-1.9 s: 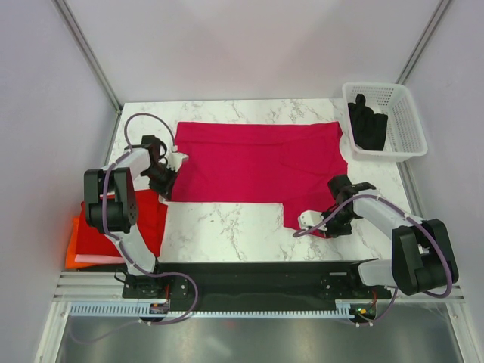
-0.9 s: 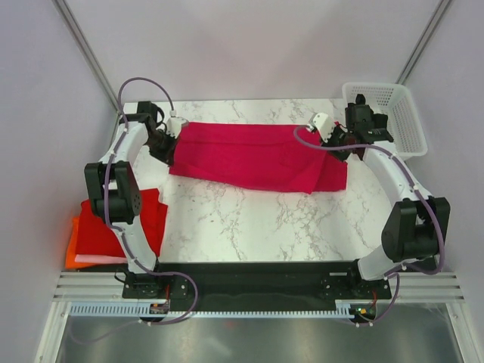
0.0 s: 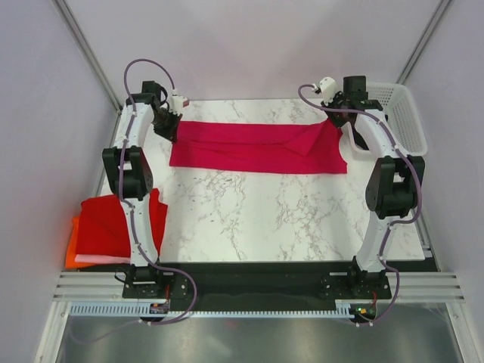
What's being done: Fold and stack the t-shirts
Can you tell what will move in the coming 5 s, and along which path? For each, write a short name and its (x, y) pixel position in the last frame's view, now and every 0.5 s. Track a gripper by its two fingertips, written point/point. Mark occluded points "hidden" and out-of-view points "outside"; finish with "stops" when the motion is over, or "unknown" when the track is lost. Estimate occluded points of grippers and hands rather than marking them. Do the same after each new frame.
crimson t-shirt: (258, 147) (258, 147) (258, 147) (258, 147) (258, 147) (258, 147) (258, 147) (258, 147) (258, 147) (258, 150) (256, 161)
robot's left gripper: (176, 142)/(176, 142) (172, 139)/(178, 141) (180, 155)/(183, 156) (181, 156)/(183, 157) (181, 157)/(184, 158) (181, 159)/(185, 160) (177, 160)/(181, 164) (178, 160)/(182, 166) (177, 166)/(181, 171) (182, 167)/(182, 167) (184, 196)/(184, 196)
robot's right gripper: (331, 120)/(331, 120) (324, 128)/(330, 123) (301, 160)/(304, 155) (301, 158)/(304, 153) (303, 154)/(303, 154) (289, 129)/(293, 124) (297, 135)/(305, 127) (299, 146)/(306, 138) (299, 145)/(306, 137) (299, 145)/(307, 137) (306, 148)/(314, 141)

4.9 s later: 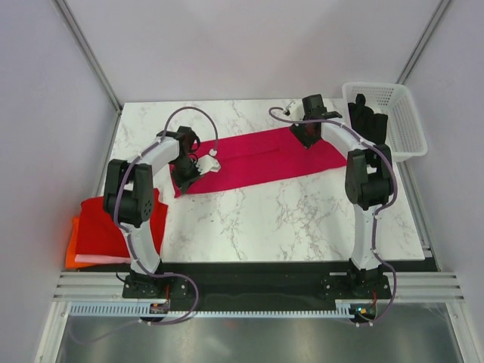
crimson t-shirt: (257, 159) (250, 167) (244, 174) (245, 176) (245, 177) (246, 179) (249, 179) stops
robot's left gripper: (184, 192)/(184, 192) (191, 215)/(191, 215) (222, 232)/(222, 235) (234, 224)/(234, 227) (222, 224)/(223, 227) (231, 230)/(232, 232) (253, 235)/(254, 237) (263, 233)/(264, 235) (247, 184)/(249, 189) (212, 228)/(217, 226) (211, 242)/(217, 239)
robot's right gripper: (305, 145)/(313, 138) (304, 148)/(311, 141) (286, 129)/(294, 120) (290, 113)/(301, 104) (289, 139)/(298, 131) (283, 138)/(292, 131) (271, 135)/(280, 126) (267, 134)/(277, 125) (287, 128)/(302, 124) (291, 220)/(302, 223) (282, 245)/(295, 249)

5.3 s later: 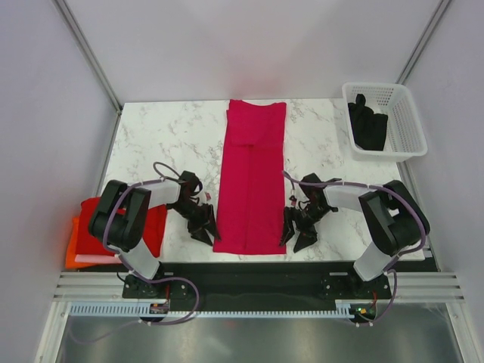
crimson t-shirt: (252, 178) (252, 178) (252, 177) (253, 159) (254, 148) stops
robot's left gripper: (212, 244)/(220, 240) (213, 244)/(219, 241) (217, 239)/(217, 239) (226, 183)/(226, 183) (231, 154)/(231, 154) (230, 155)/(230, 155) (223, 156)/(229, 154) (211, 185)/(221, 179) (216, 192)/(225, 186) (219, 192)/(224, 188) (222, 192)/(222, 192)
robot's right gripper: (280, 246)/(293, 251) (276, 246)/(287, 250) (278, 241)/(278, 241) (277, 190)/(277, 190) (277, 165)/(277, 165) (277, 161)/(279, 161) (276, 155)/(281, 155) (288, 187)/(293, 189) (282, 190)/(288, 194) (281, 193)/(287, 198) (278, 193)/(282, 197)

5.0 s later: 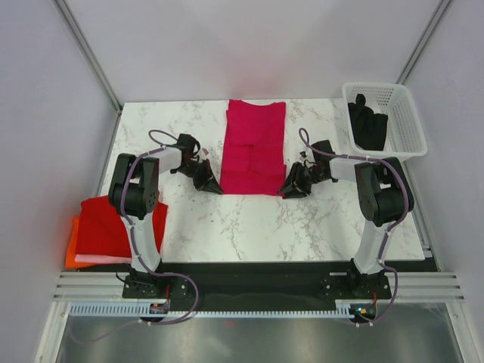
crimson t-shirt: (254, 148) (253, 146) (253, 139) (253, 141) (253, 134) (253, 131) (253, 131) (253, 131) (254, 131) (255, 137) (232, 182)
robot's left gripper: (222, 192)/(222, 192) (222, 191)/(222, 191) (221, 170)/(221, 170) (222, 173)/(222, 173) (227, 120)/(227, 120) (214, 111)/(226, 111) (210, 128)/(222, 126) (220, 132)/(229, 128) (231, 131)/(236, 129) (237, 138)/(237, 138) (215, 173)/(215, 173)
robot's right gripper: (278, 193)/(282, 197) (282, 185)/(282, 185) (286, 162)/(286, 162) (287, 169)/(287, 169) (280, 118)/(280, 118) (278, 113)/(287, 114) (274, 124)/(280, 125) (268, 128)/(275, 130) (263, 135)/(270, 136) (265, 134)/(272, 135) (290, 110)/(298, 111)

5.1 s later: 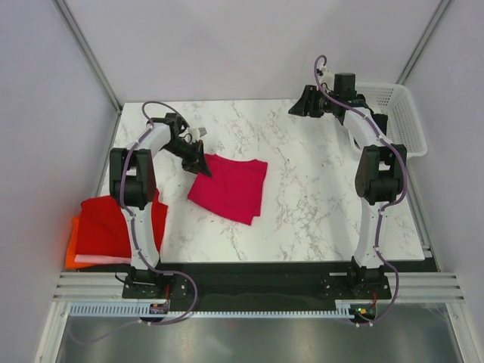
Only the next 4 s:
crimson t-shirt: (229, 188) (197, 216) (167, 229) (149, 228) (131, 219) (127, 217) (125, 221) (120, 222) (119, 222)
robot's left gripper: (211, 176)/(211, 176) (183, 196)/(183, 196) (155, 216)/(155, 216) (137, 219)/(137, 219) (109, 196)/(109, 196) (100, 200)/(100, 200) (92, 204)/(92, 204) (72, 200)/(88, 202) (125, 131)/(151, 140)
robot's right gripper: (289, 112)/(297, 113) (289, 117)/(297, 117) (288, 120)/(296, 120) (287, 120)/(293, 120) (285, 120)/(292, 120) (284, 119)/(290, 120) (281, 120)/(287, 120) (279, 122)/(286, 122) (281, 120)/(297, 116)

